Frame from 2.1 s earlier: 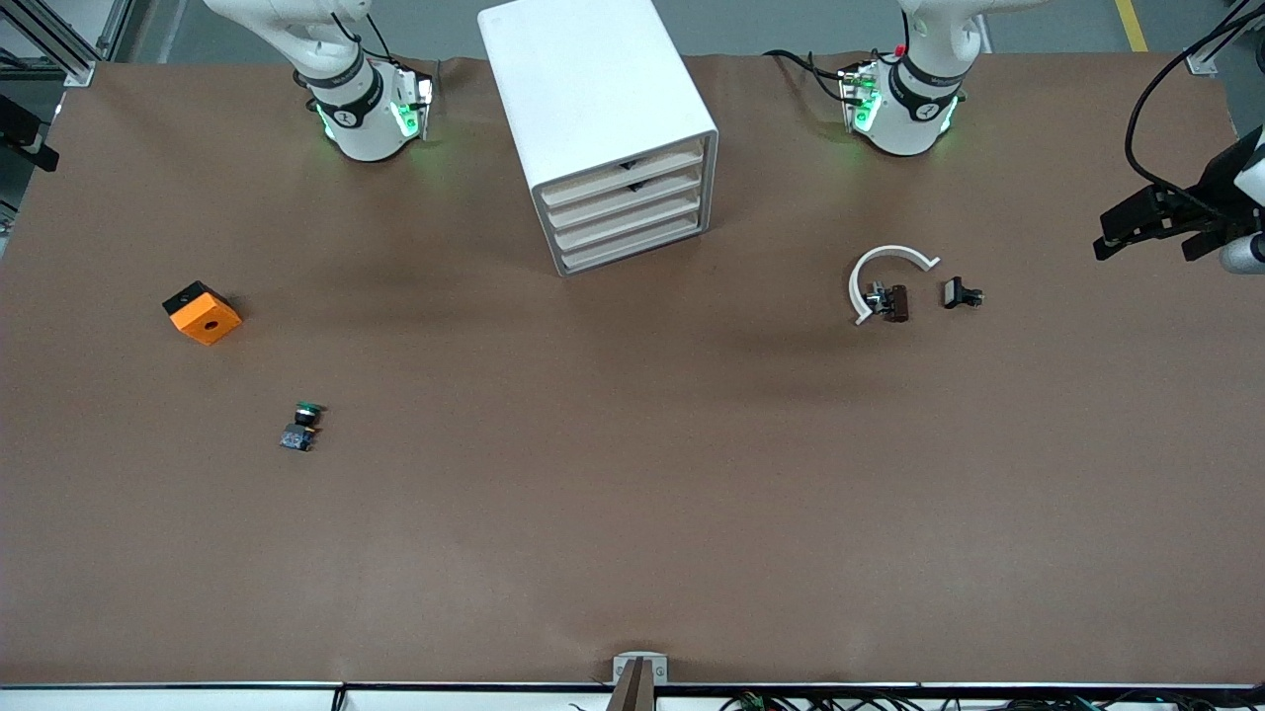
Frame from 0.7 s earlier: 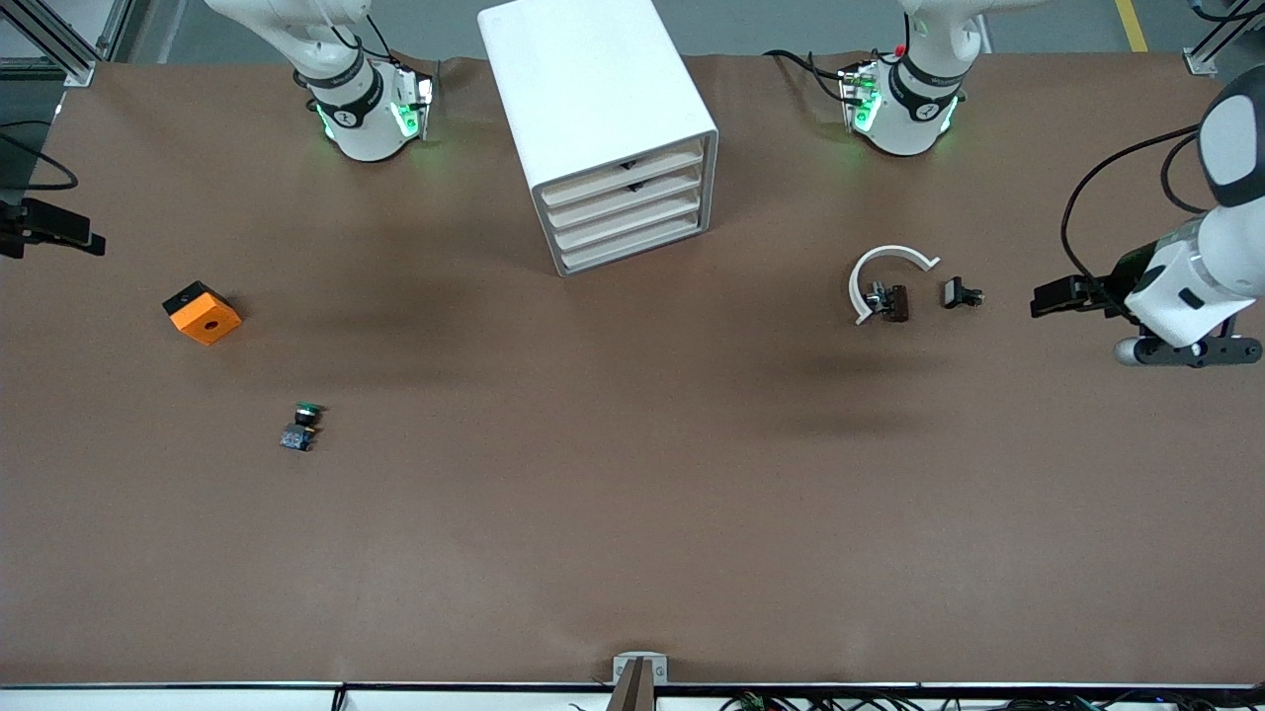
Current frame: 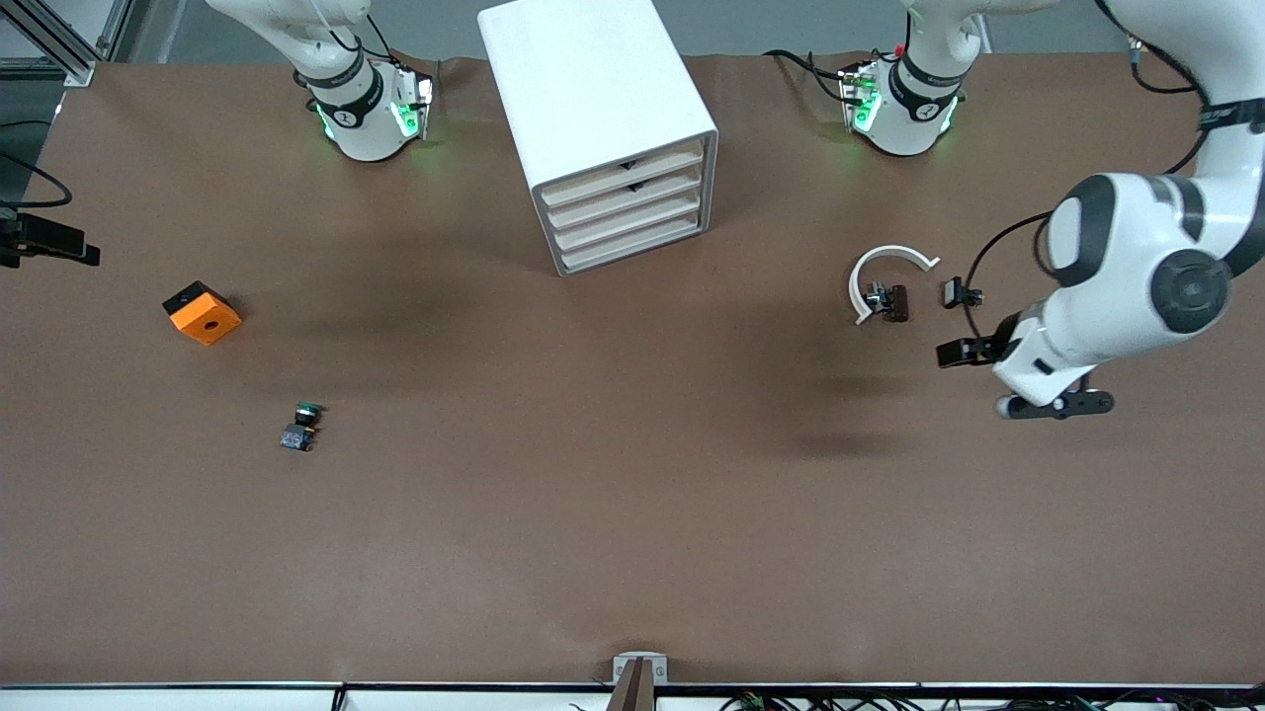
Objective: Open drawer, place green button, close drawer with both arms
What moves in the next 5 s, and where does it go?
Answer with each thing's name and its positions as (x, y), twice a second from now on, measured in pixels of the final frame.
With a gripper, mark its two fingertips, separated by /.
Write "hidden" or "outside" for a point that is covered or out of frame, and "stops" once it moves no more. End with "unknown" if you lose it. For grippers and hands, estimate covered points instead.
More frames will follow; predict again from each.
green push button: (302, 427) (302, 427) (302, 427) (302, 427) (302, 427) (302, 427) (302, 427) (304, 425) (306, 423) (324, 419) (383, 409)
robot's left gripper: (944, 362)/(1004, 357) (861, 378)/(914, 355) (802, 375)/(844, 336) (753, 369)/(776, 318) (734, 359)/(741, 310) (704, 304)/(710, 266) (684, 261)/(689, 230) (674, 225)/(676, 208) (670, 207)/(672, 196) (673, 208)/(673, 203) (685, 234)/(686, 229)
robot's right gripper: (21, 260)/(95, 258) (12, 262)/(86, 265) (114, 347)/(177, 359) (174, 407)/(230, 420) (235, 431)/(285, 442) (262, 430)/(311, 440) (268, 428)/(315, 437) (287, 428)/(309, 433) (293, 421)/(314, 427) (315, 421)/(335, 430) (377, 407)/(396, 422)

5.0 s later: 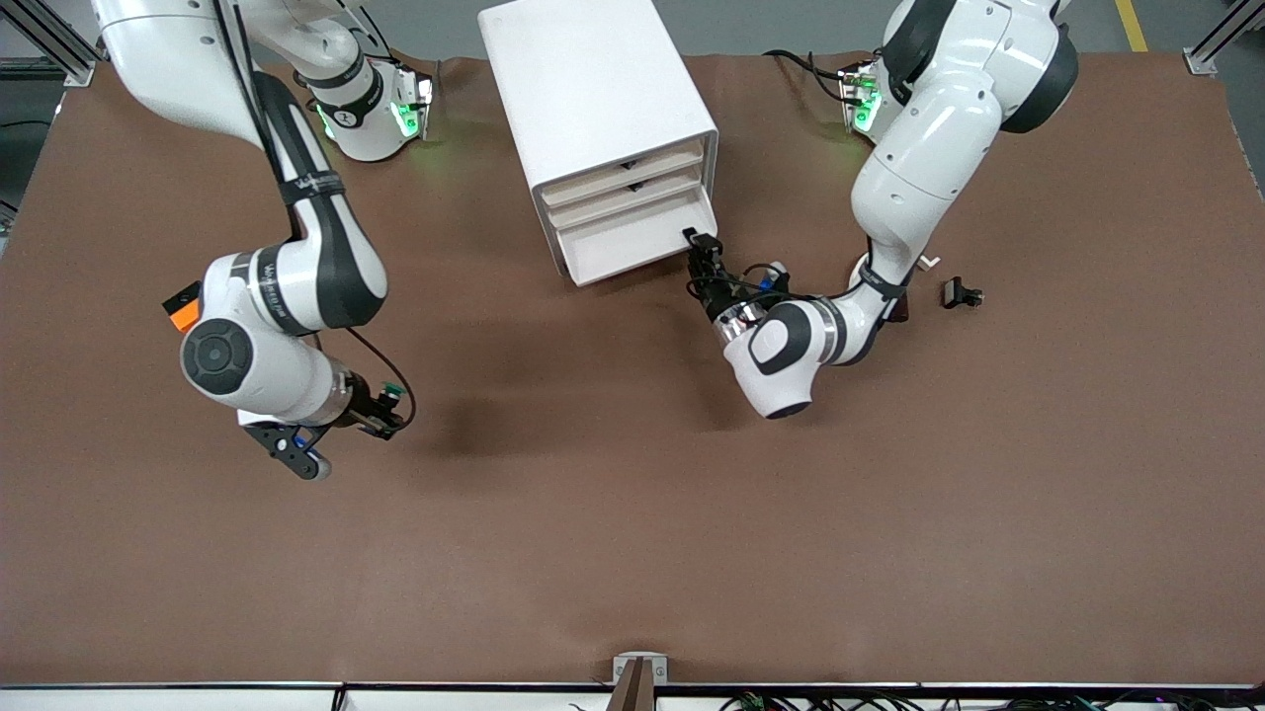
green push button: (383, 409) (469, 386) (561, 345) (616, 309) (643, 282) (666, 260) (672, 254) stops
white drawer: (629, 223) (639, 249) stops
robot's left gripper: (685, 234)/(686, 229) (707, 267)/(708, 260) (712, 277)/(714, 261) (714, 301)/(722, 266) (740, 337)/(761, 291) (757, 346)/(792, 302) (749, 390)/(785, 350) (735, 409)/(775, 373) (717, 396)/(763, 368) (706, 385)/(753, 361) (688, 381)/(737, 360)
robot's right gripper: (377, 407)/(396, 422) (461, 386)/(478, 403) (563, 335)/(578, 353) (611, 297)/(625, 316) (645, 256)/(659, 274) (651, 252)/(665, 270) (658, 249)/(672, 265) (665, 241)/(682, 260) (649, 243)/(683, 281) (513, 267)/(564, 305) (294, 258)/(361, 285)

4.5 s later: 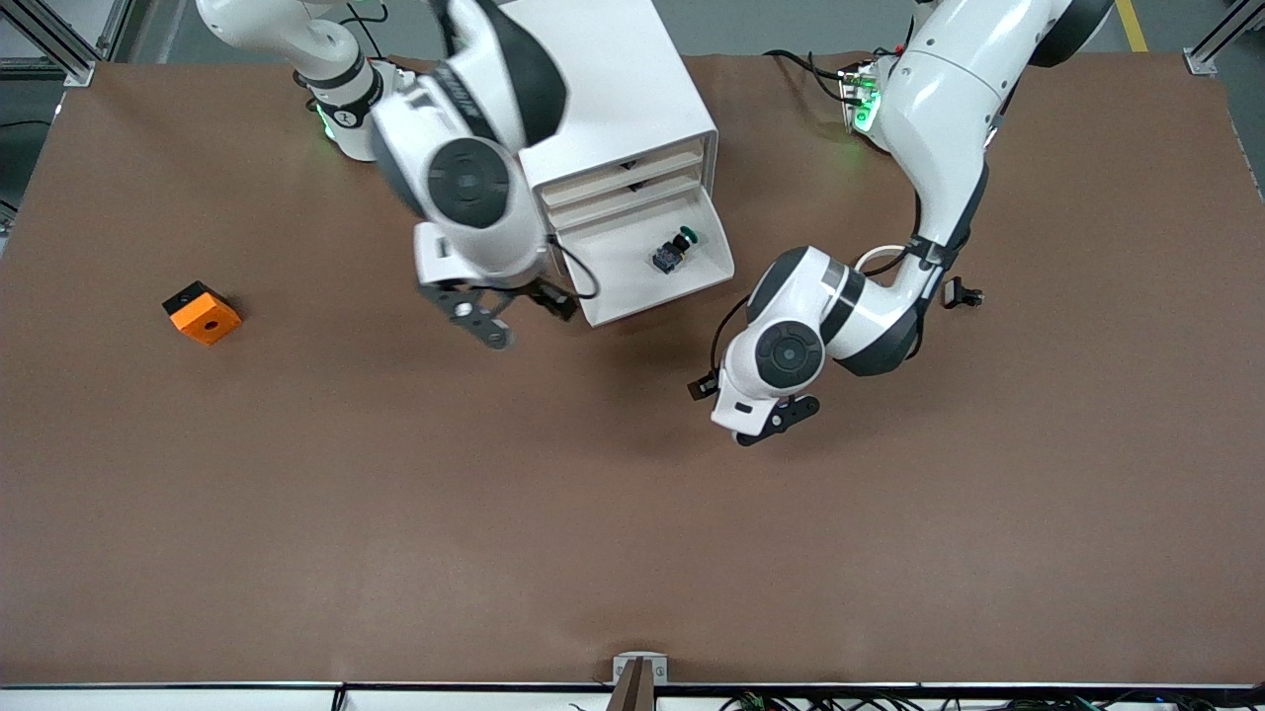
green push button: (674, 249) (674, 249) (674, 249) (672, 245) (666, 235) (656, 217) (648, 203) hidden hidden hidden hidden
white drawer: (642, 257) (642, 257) (642, 257) (641, 253) (637, 243) (629, 225) (622, 211) stops
robot's left gripper: (705, 385)/(753, 361) (688, 381)/(737, 360) (668, 352)/(715, 330) (653, 332)/(699, 310) (640, 312)/(684, 288) (628, 299)/(669, 271) (611, 279)/(649, 248) (604, 268)/(640, 236) (604, 269)/(640, 236) (657, 338)/(691, 300) (749, 396)/(787, 356)
robot's right gripper: (511, 267)/(561, 305) (291, 258)/(358, 284) (66, 254)/(143, 258) outside/(34, 230) outside/(11, 192) outside/(1, 165) outside/(46, 141) outside/(56, 133) outside/(41, 138) outside/(33, 160) outside/(53, 175)

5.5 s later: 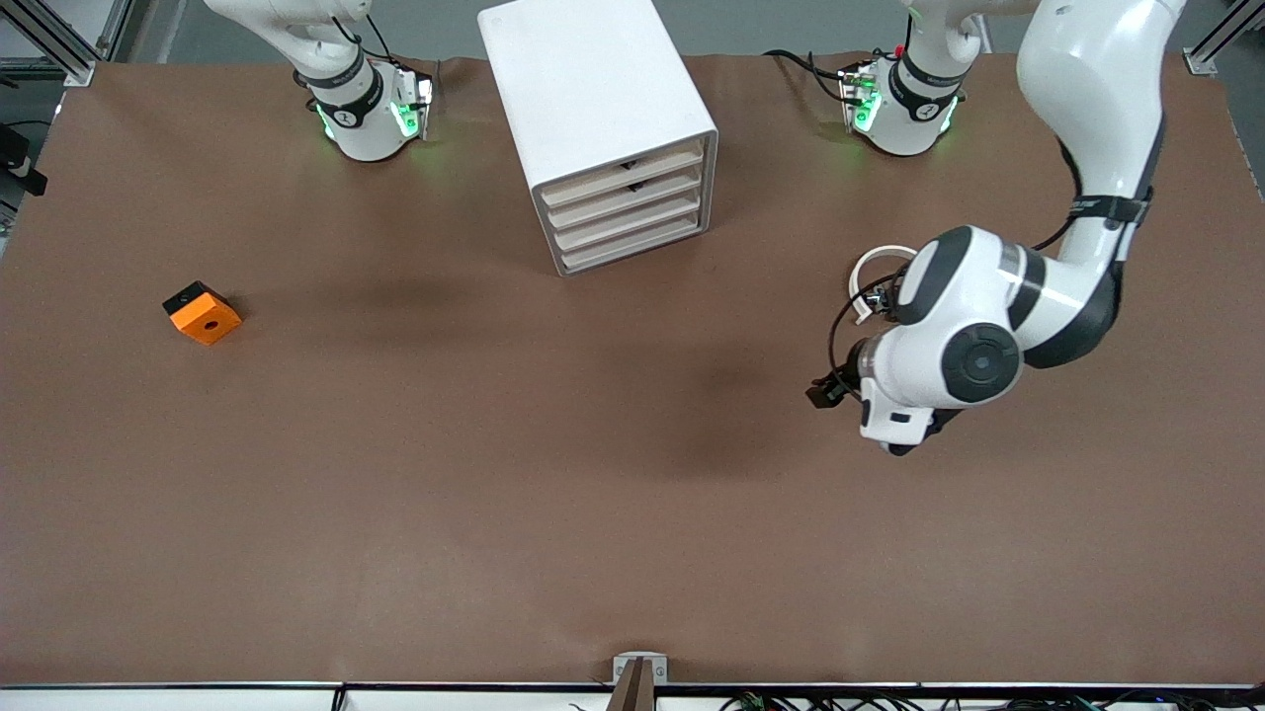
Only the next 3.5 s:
robot's left gripper: (817, 386)/(864, 349) (886, 344)/(946, 318) (968, 286)/(1036, 269) (1031, 223)/(1100, 214) (1059, 205)/(1131, 200) (1101, 223)/(1181, 217) (1089, 270)/(1167, 264) (1093, 268)/(1172, 262)

